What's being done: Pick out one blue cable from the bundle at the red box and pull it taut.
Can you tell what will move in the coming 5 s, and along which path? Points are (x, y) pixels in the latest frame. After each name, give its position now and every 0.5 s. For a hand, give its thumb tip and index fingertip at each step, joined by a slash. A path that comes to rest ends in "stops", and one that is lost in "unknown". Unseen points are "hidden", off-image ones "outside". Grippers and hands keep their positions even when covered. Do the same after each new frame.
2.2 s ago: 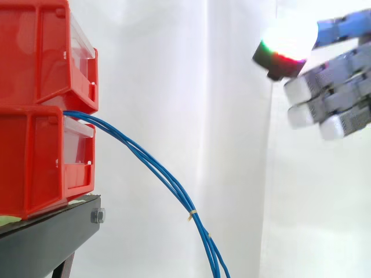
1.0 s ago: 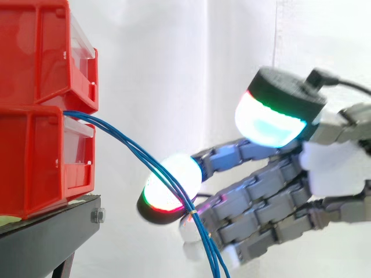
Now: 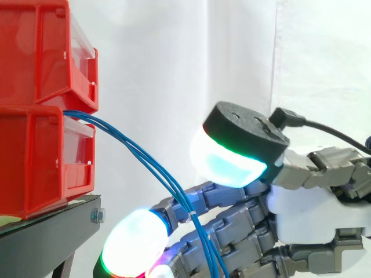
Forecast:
plain blue cable: (169, 176) (169, 176) (189, 169) (194, 168) (197, 163) (200, 158) (207, 152) (217, 148) (221, 146) stops
blue cable with tape flag: (168, 179) (168, 179) (185, 171) (189, 170) (193, 166) (197, 160) (203, 154) (212, 149) (217, 147) (218, 147) (220, 147)
blue cable with narrow tape band: (165, 181) (165, 181) (182, 174) (188, 172) (191, 167) (194, 161) (200, 153) (209, 148) (214, 148) stops
five-fingered robot hand: (215, 165)/(133, 243) (205, 153)/(143, 211) (197, 147)/(144, 185) (193, 132)/(146, 179) (193, 132)/(151, 173) (194, 135)/(156, 164) (203, 131)/(159, 154) (207, 115)/(164, 149) (204, 104)/(169, 149) (201, 99)/(173, 150) (197, 94)/(178, 151)

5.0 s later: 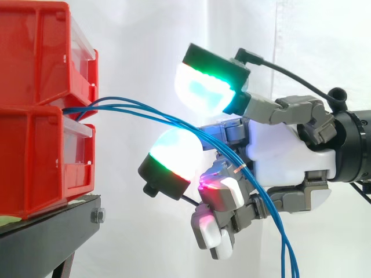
plain blue cable: (223, 147) (224, 147) (228, 148) (233, 147) (239, 146) (234, 145) (233, 145) (233, 146) (232, 148) (231, 149) (227, 150)
blue cable with tape flag: (220, 147) (223, 148) (225, 148) (224, 148) (207, 152) (212, 154) (216, 153) (216, 153) (219, 150) (215, 150) (213, 151)
blue cable with narrow tape band: (216, 148) (219, 148) (222, 146) (226, 144) (229, 146) (226, 146) (227, 145) (230, 145) (226, 146) (219, 148) (216, 149)
five-fingered robot hand: (197, 94)/(178, 151) (201, 118)/(183, 151) (206, 118)/(188, 151) (217, 124)/(195, 148) (243, 148)/(196, 143) (231, 118)/(187, 145) (198, 98)/(184, 146) (198, 111)/(187, 147) (207, 116)/(188, 147) (215, 114)/(185, 149) (222, 120)/(185, 149)

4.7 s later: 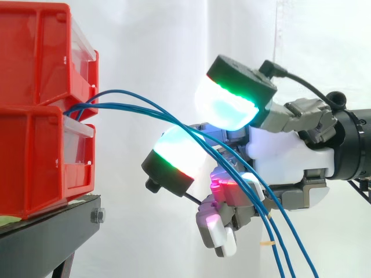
plain blue cable: (231, 150) (225, 149) (214, 149) (220, 149) (222, 150) (220, 150) (223, 145) (233, 136) (242, 127) (249, 119) (254, 114)
blue cable with tape flag: (210, 152) (215, 151) (210, 150) (202, 152) (206, 152) (205, 153) (205, 153) (203, 153) (205, 151) (209, 149) (211, 148)
blue cable with narrow tape band: (213, 149) (219, 149) (212, 148) (198, 152) (165, 156) (163, 157) (162, 156) (159, 155) stops
five-fingered robot hand: (217, 109)/(181, 149) (224, 127)/(187, 149) (224, 132)/(187, 149) (219, 126)/(187, 150) (216, 125)/(186, 149) (219, 128)/(187, 150) (218, 121)/(190, 147) (222, 109)/(195, 136) (221, 97)/(197, 125) (217, 83)/(198, 113) (216, 74)/(199, 106)

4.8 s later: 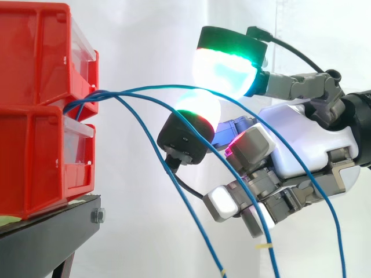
plain blue cable: (254, 115) (254, 114) (254, 113) (251, 115) (248, 118) (253, 110) (267, 106) (271, 105) (269, 105) (280, 85) (286, 65)
blue cable with tape flag: (212, 148) (211, 148) (211, 148) (209, 148) (207, 149) (213, 145) (219, 144) (220, 144) (217, 145) (237, 111) (246, 77)
blue cable with narrow tape band: (159, 155) (159, 155) (158, 155) (158, 156) (157, 157) (162, 155) (170, 153) (173, 152) (171, 152) (195, 137) (214, 123)
five-fingered robot hand: (215, 75)/(199, 107) (218, 73)/(200, 105) (220, 71)/(201, 103) (221, 74)/(202, 105) (222, 78)/(203, 108) (228, 71)/(207, 100) (237, 68)/(219, 99) (242, 71)/(224, 102) (241, 71)/(222, 103) (261, 56)/(241, 86) (271, 38)/(250, 68)

